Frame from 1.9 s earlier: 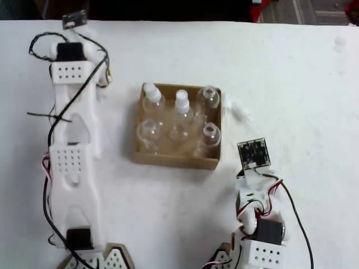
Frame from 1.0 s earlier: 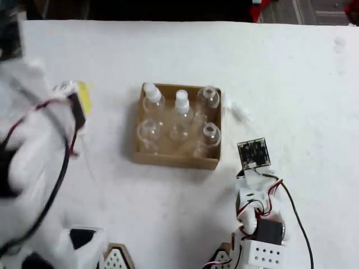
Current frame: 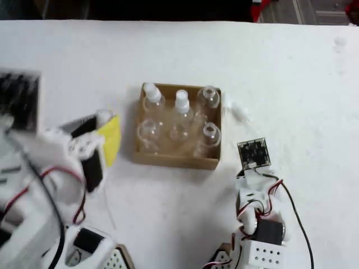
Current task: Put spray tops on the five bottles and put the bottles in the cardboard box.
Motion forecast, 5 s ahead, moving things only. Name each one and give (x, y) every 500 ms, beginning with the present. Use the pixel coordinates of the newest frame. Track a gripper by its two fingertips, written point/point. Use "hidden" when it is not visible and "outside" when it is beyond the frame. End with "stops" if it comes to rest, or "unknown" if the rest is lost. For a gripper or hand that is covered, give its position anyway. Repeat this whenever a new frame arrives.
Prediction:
white spray top: (104, 123) (113, 97) (125, 83) (135, 80) (136, 79) (140, 88) (145, 96) (147, 104) (147, 110) (152, 114) (157, 118)
clear bottle: (149, 135) (149, 135) (149, 135) (149, 135) (149, 135) (149, 135) (149, 135) (150, 135) (153, 135) (156, 135) (159, 135)
left gripper: (98, 115)/(118, 115) (106, 84)/(125, 86) (118, 68)/(135, 72) (130, 65)/(146, 69) (130, 64)/(146, 68) (134, 75)/(149, 77) (138, 85)/(153, 87) (141, 94)/(156, 96) (142, 101)/(157, 102) (144, 104)/(161, 106) (147, 108)/(166, 110)

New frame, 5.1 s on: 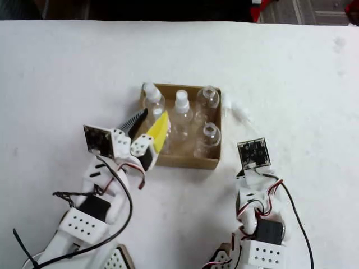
white spray top: (158, 119) (159, 120) (160, 120) (164, 122) (168, 123) (165, 121) (163, 122) stops
left gripper: (148, 108)/(167, 111) (151, 111)/(168, 112) (155, 114)/(170, 114) (160, 115)/(173, 117) (164, 114)/(177, 118) (161, 112)/(174, 117) (158, 113)/(172, 117) (157, 113)/(170, 117) stops

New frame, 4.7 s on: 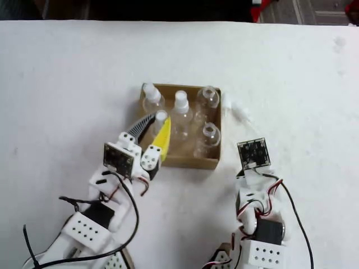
white spray top: (161, 121) (162, 118) (163, 115) (165, 113) stops
left gripper: (155, 114)/(169, 117) (156, 115)/(173, 119) (156, 116)/(176, 121) (157, 109)/(179, 115) (148, 101)/(171, 105) (117, 96)/(140, 95) (112, 101)/(136, 101) (116, 109)/(141, 111) (101, 115)/(125, 115) (94, 113)/(116, 111) (95, 115)/(117, 113)
right gripper: (242, 170)/(254, 168) (242, 170)/(254, 168) (242, 170)/(254, 168) (242, 170)/(254, 168) (242, 170)/(254, 168) (242, 170)/(254, 168) (242, 170)/(254, 168) (242, 170)/(254, 168) (243, 167)/(255, 166) (245, 166)/(257, 164) (251, 146)/(264, 144)

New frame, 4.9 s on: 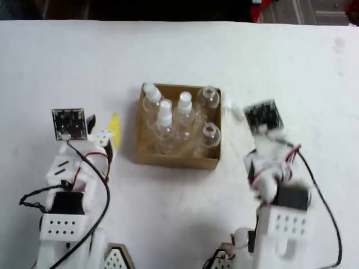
right gripper: (252, 152)/(265, 150) (247, 119)/(263, 118) (243, 85)/(260, 85) (224, 91)/(241, 91) (219, 94)/(237, 93) (223, 93)/(240, 93) (224, 96)/(237, 96) (224, 100)/(233, 100) (238, 78)/(249, 78) (253, 55)/(264, 56) (260, 43)/(272, 43)

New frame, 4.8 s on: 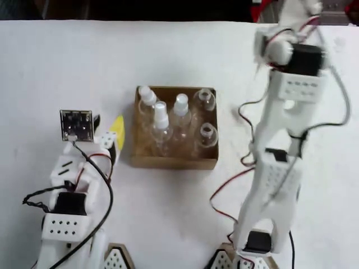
white spray top: hidden hidden hidden (254, 60) (234, 42) (219, 25) (220, 21) (218, 34) (216, 52) (214, 70) (213, 85)
right gripper: (262, 42)/(273, 43) (257, 44)/(269, 44) (253, 47)/(266, 46) (248, 49)/(262, 48) (229, 32)/(243, 30) (213, 16)/(228, 13) (214, 11)/(229, 10) (211, 24)/(225, 22) (210, 42)/(223, 40) (209, 60)/(220, 58) (208, 76)/(218, 74)

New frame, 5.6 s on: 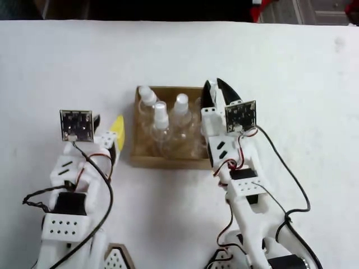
white spray top: (212, 89) (213, 90) (214, 93) (215, 94) (215, 95) (215, 96) (214, 97) (209, 98) stops
right gripper: (208, 80)/(217, 78) (208, 80)/(218, 78) (210, 84)/(219, 82) (210, 86)/(220, 84) (211, 87)/(220, 85) (211, 89)/(221, 87) (211, 90)/(220, 88) (204, 92)/(214, 88) (201, 95)/(214, 89) (205, 89)/(221, 84) (210, 81)/(228, 76)

